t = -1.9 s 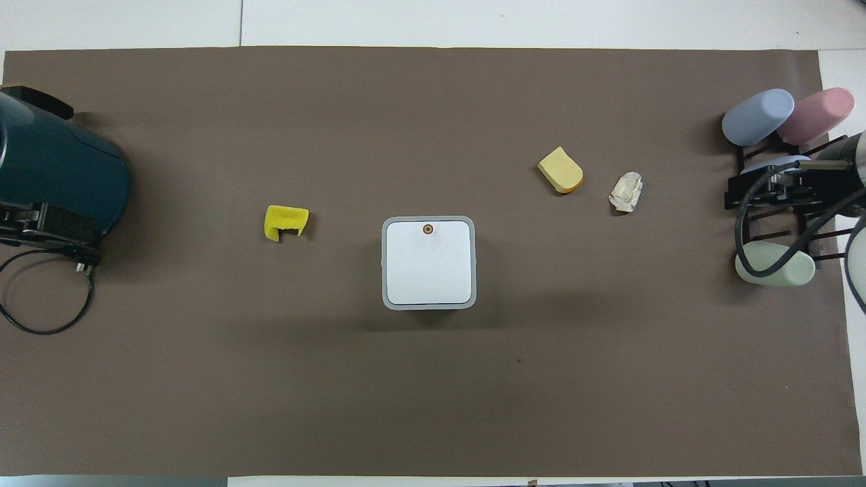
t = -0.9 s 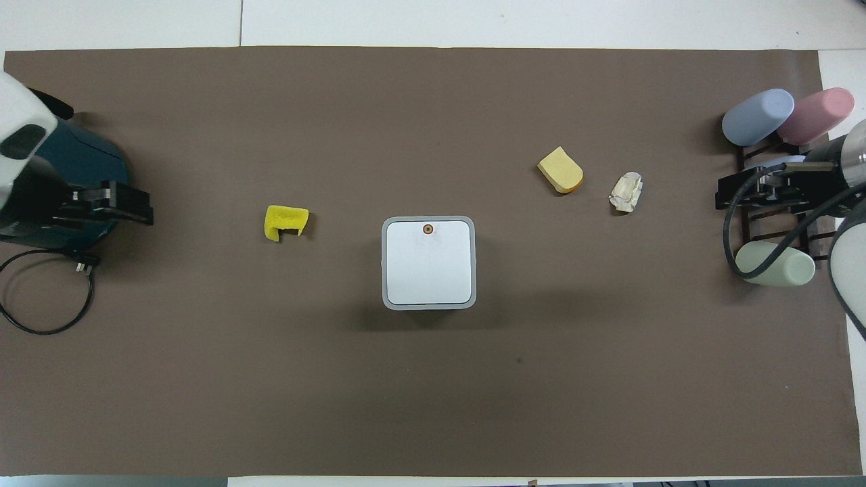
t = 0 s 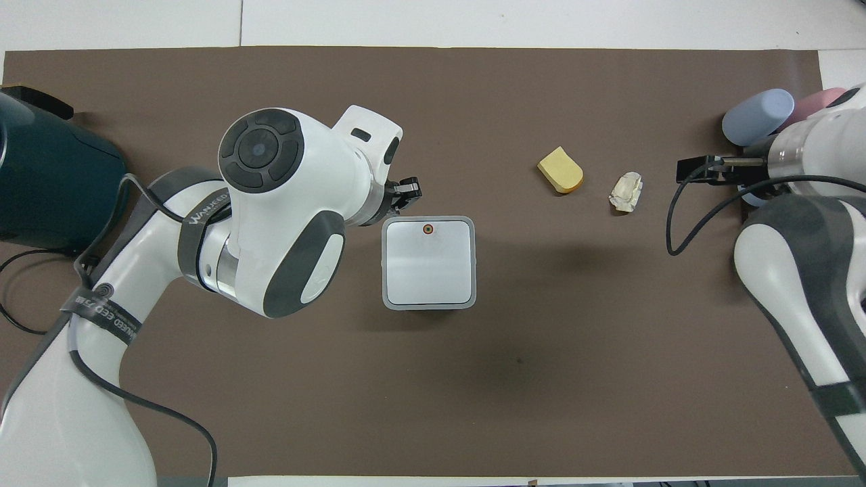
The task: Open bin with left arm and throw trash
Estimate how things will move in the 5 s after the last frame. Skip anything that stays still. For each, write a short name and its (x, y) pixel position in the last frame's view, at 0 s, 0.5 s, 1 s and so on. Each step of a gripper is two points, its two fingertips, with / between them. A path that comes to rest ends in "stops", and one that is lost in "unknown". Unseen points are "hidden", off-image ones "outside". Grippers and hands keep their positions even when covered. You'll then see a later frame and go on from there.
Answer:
white bin lid: (429, 262) (429, 262) (429, 262) (429, 262) (429, 262) (429, 263) (429, 291) stops
crumpled white paper: (625, 192) (625, 192) (625, 192) (623, 184) (656, 178) (686, 180) (684, 187) (557, 212) (440, 247) (413, 260) (405, 263)
robot's left gripper: (393, 206)/(392, 206) (412, 221)/(412, 221) (419, 223)/(418, 224) (429, 237)/(428, 237) (432, 241)/(431, 241) (429, 243)/(429, 243) (305, 222)/(303, 222) (257, 210)/(215, 210) (287, 205)/(239, 206) (310, 212)/(265, 211) (308, 218)/(267, 215)
robot's right gripper: (740, 178)/(680, 175) (688, 178)/(638, 175) (636, 188)/(604, 186) (622, 186)/(620, 186) (660, 179)/(658, 179) (692, 181)/(689, 181) (696, 186)/(694, 186) (564, 211)/(562, 211) (451, 248)/(449, 248) (433, 260)/(419, 258) (481, 245)/(424, 234)

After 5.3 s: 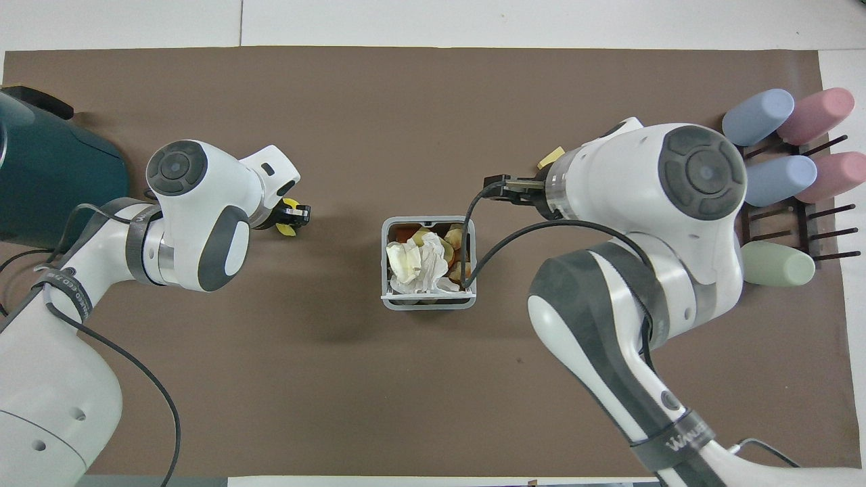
bright yellow scrap: (286, 218) (284, 209) (316, 184) (416, 246) (429, 275) (430, 276) (427, 274) stops
pale yellow sponge piece: (560, 170) (560, 170) (560, 170) (560, 170) (558, 166) (579, 169) (600, 177) (572, 190) (494, 216) (449, 250) (436, 266)
robot's left gripper: (296, 216)/(277, 215) (285, 210)/(282, 210) (315, 180)/(312, 180) (420, 249)/(416, 249) (430, 272)/(426, 272) (434, 275)/(431, 275) (449, 267)/(408, 268) (445, 259)/(391, 261) (285, 185)/(225, 198) (89, 221)/(24, 224) (74, 242)/(2, 241)
robot's right gripper: (548, 203)/(492, 195) (604, 179)/(554, 186) (578, 168)/(538, 190) (571, 162)/(540, 184) (558, 164)/(556, 166) (581, 159)/(578, 160) (604, 175)/(601, 176) (567, 190)/(564, 189) (497, 209)/(494, 208) (447, 256)/(444, 255) (444, 270)/(441, 269)

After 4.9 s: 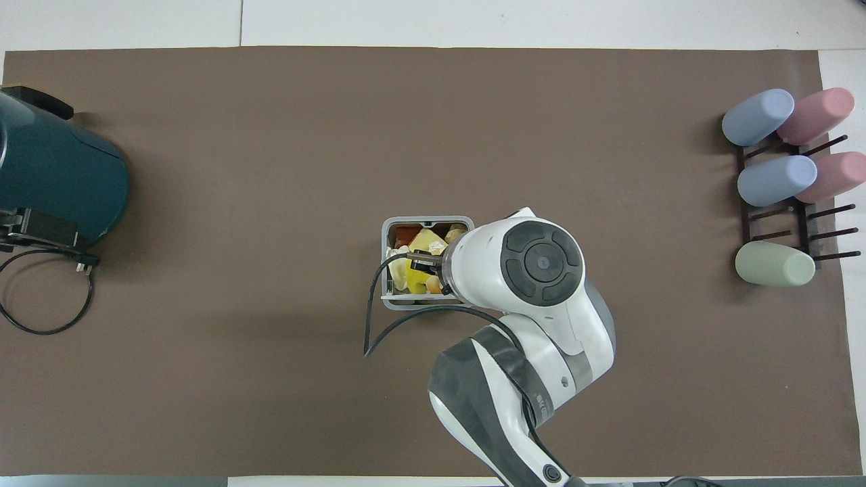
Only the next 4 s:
robot's left gripper: (75, 241)/(5, 240) (66, 236)/outside (79, 234)/(4, 227) (102, 231)/(27, 225) (102, 223)/(27, 218) (103, 223)/(28, 218) stops
robot's right gripper: (444, 271)/(441, 270) (439, 265)/(436, 264) (442, 259)/(425, 255) (465, 262)/(409, 250) (549, 212)/(489, 200) (691, 170)/(629, 162) (768, 186)/(697, 178) (804, 200)/(727, 189) (800, 206)/(723, 197)

